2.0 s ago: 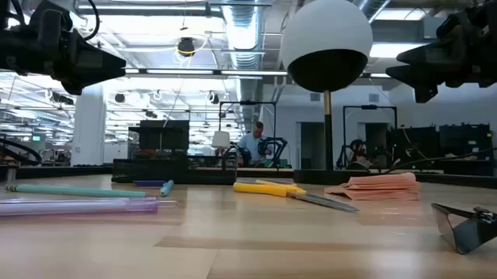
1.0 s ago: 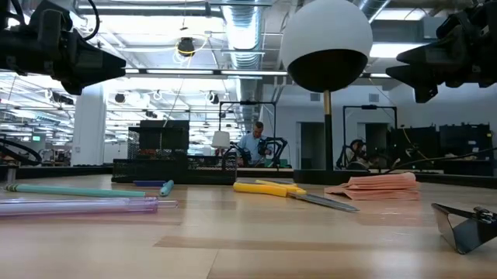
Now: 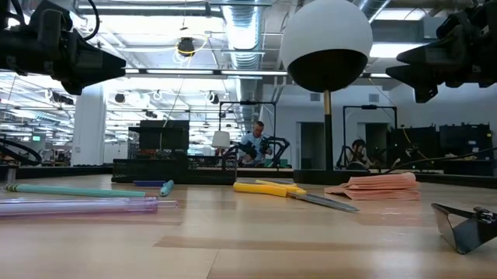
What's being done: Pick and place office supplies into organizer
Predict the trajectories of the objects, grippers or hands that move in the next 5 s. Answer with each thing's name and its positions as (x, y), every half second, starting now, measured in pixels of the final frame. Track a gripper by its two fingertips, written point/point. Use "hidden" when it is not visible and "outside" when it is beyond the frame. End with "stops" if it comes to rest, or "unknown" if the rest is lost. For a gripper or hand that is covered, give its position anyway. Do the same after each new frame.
robot's left gripper: (125, 71)/(125, 64) (125, 71)/(125, 64) (125, 71)/(125, 64) (125, 71)/(125, 64) (125, 72)/(125, 64) (125, 72)/(125, 64) (125, 71)/(125, 63) (125, 69)/(124, 60) (114, 83)/(100, 71) (117, 120)/(100, 115) (101, 164)/(84, 161)
robot's right gripper: (394, 60)/(385, 72) (394, 60)/(385, 72) (394, 60)/(385, 72) (394, 60)/(385, 72) (394, 60)/(385, 72) (394, 60)/(385, 72) (392, 32)/(383, 50) (391, 33)/(382, 49) (388, 37)/(381, 52) (386, 40)/(381, 54) (385, 53)/(380, 66)

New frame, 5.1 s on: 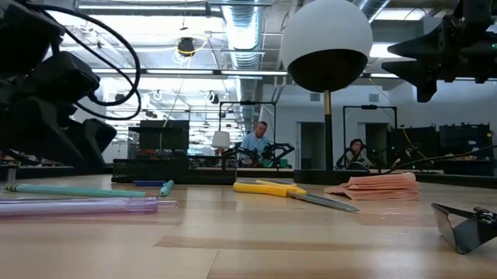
teal pencil: (75, 191) (92, 190) (108, 190) (124, 190) (145, 173) (165, 157) (181, 140) (180, 122) (179, 105) (165, 126) (162, 136)
teal pen: (167, 188) (170, 188) (173, 188) (175, 188) (180, 187) (184, 187) stops
black mesh desk organizer: (172, 158) (172, 158) (172, 158) (172, 158) (172, 158) (172, 158) (172, 158) (172, 158) (172, 158) (166, 158) (162, 158)
robot's left gripper: (103, 167)/(83, 164) (119, 204)/(96, 207) (142, 211)/(121, 216) (151, 225)/(140, 229) (165, 211)/(164, 211) (233, 170)/(233, 171) (271, 44)/(271, 44) (208, 39)/(208, 39) (213, 55)/(213, 55) (206, 100)/(206, 100) (206, 85)/(210, 84)
robot's right gripper: (385, 53)/(380, 66) (384, 54)/(380, 68) (384, 59)/(379, 72) (384, 63)/(380, 76) (385, 63)/(380, 78) (392, 19)/(383, 35) (372, 44)/(366, 57) (360, 48)/(354, 60) (344, 55)/(341, 66) (339, 64)/(336, 74) (326, 63)/(324, 73)

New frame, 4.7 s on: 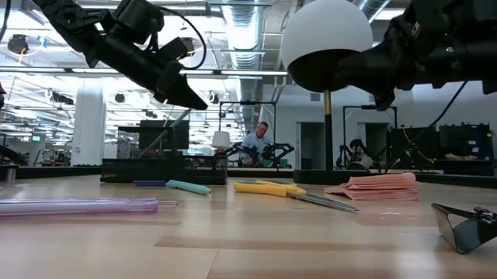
teal pen: (188, 187) (188, 187) (188, 187) (188, 187) (187, 187) (198, 187) (206, 187) (217, 187) (212, 187) stops
yellow-handled scissors: (292, 194) (292, 194) (292, 194) (292, 194) (292, 194) (292, 194) (292, 194) (292, 194) (290, 194) (290, 194) (281, 192)
robot's left gripper: (205, 105)/(207, 105) (203, 47)/(206, 44) (176, 29)/(177, 23) (174, 39)/(173, 33) (173, 39)/(173, 33) (172, 42)/(172, 37) (171, 44)/(171, 39) (170, 46)/(170, 41) (164, 63)/(163, 59) (164, 67)/(164, 63) (164, 67)/(164, 63)
robot's right gripper: (337, 67)/(334, 77) (317, 53)/(313, 65) (234, 85)/(236, 95) (185, 143)/(197, 146) (176, 182)/(186, 182) (199, 208)/(207, 206) (194, 216)/(208, 213) (201, 210)/(225, 202) (191, 190)/(214, 186) (180, 157)/(200, 154) (213, 194)/(231, 193)

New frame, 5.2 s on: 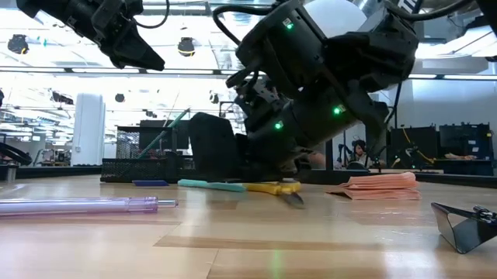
teal pen: (211, 185) (210, 185) (203, 185) (193, 185) (184, 185) (182, 186) (181, 186) (181, 186) (180, 186) (179, 186) (176, 187)
yellow-handled scissors: (276, 191) (287, 192) (268, 189) (278, 188) stops
dark blue eraser: (150, 183) (150, 183) (148, 183) (138, 183) (123, 183) stops
robot's right gripper: (219, 205)/(236, 203) (221, 213)/(237, 205) (202, 211)/(210, 210) (193, 203)/(194, 203) (177, 202)/(189, 200) (179, 221)/(195, 218) (187, 223)/(204, 219) (187, 235)/(204, 229) (183, 236)/(205, 230) (185, 190)/(205, 190) (182, 185)/(201, 189)

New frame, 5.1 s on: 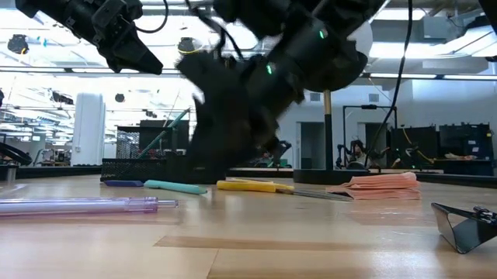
teal pen: (175, 187) (176, 187) (176, 187) (169, 186) (163, 186) (161, 185) (161, 185) (162, 185) (163, 184) (175, 176) (193, 143)
dark blue eraser: (123, 183) (123, 183) (123, 183) (102, 184) (86, 184) stops
robot's left gripper: (162, 70)/(163, 66) (162, 70)/(163, 66) (162, 70)/(163, 66) (162, 70)/(163, 66) (132, 122)/(124, 120) (128, 175)/(118, 175) (126, 185)/(116, 187) (117, 189)/(115, 190) (127, 179)/(127, 179) (134, 163)/(134, 163) (167, 102)/(167, 102)
robot's right gripper: (178, 165)/(197, 172) (185, 192)/(204, 193) (199, 218)/(213, 214) (200, 210)/(202, 209) (186, 196)/(187, 196) (187, 196)/(188, 196) (187, 196)/(189, 196) (188, 196)/(190, 196) (185, 192)/(187, 192) (181, 176)/(183, 176) (177, 118)/(177, 118)

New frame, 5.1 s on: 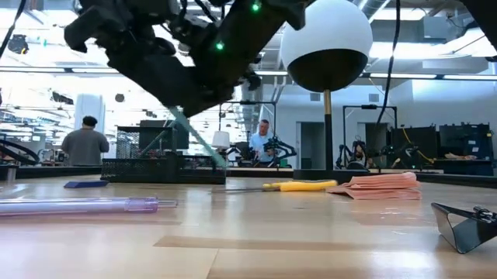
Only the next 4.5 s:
teal pen: (196, 136) (181, 101) (152, 99) (144, 128) (140, 145) stops
robot's left gripper: (166, 98)/(166, 98) (160, 62)/(160, 62) (134, 58)/(134, 58) (129, 79)/(129, 80) (146, 78)/(144, 81) (149, 67)/(149, 67) (118, 40)/(118, 39) (95, 26)/(95, 26) stops
robot's right gripper: (188, 112)/(188, 112) (227, 45)/(227, 45) (236, 56)/(236, 56) (235, 56)/(235, 56) (238, 57)/(238, 57) (239, 48)/(239, 48) outside (270, 3)/(270, 3) (191, 86)/(187, 90) (145, 72)/(140, 82)

